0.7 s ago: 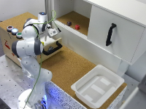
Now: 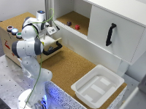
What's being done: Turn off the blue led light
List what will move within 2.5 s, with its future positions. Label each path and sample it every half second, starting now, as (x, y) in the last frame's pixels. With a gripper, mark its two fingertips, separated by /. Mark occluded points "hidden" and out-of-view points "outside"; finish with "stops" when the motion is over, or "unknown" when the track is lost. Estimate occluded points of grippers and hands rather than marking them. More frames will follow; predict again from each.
gripper: (44, 35)/(38, 39) (39, 29)/(33, 32) (30, 22)/(24, 26) (22, 21)/(15, 24) (19, 21)/(12, 24) (17, 22)/(13, 24)

